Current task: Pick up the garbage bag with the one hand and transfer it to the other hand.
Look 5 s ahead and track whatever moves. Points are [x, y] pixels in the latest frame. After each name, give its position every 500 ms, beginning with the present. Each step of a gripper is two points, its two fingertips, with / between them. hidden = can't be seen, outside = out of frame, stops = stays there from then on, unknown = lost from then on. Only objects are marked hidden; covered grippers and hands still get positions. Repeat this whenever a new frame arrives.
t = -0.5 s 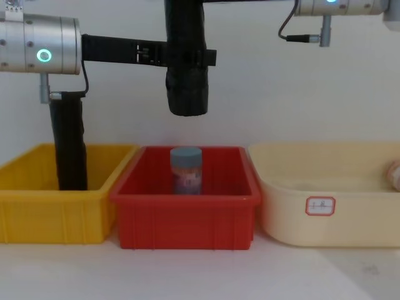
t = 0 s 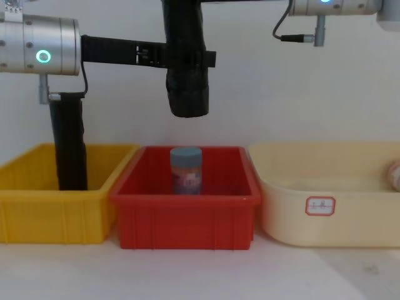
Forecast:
black garbage bag roll: [185, 53] [185, 54] [185, 54] [185, 54] [185, 54] [185, 54] [185, 54] [192, 55] [222, 54] [251, 54] [286, 74]
robot's right gripper: outside outside outside outside outside outside outside outside outside [195, 12]/[208, 8] [245, 15]/[260, 8]

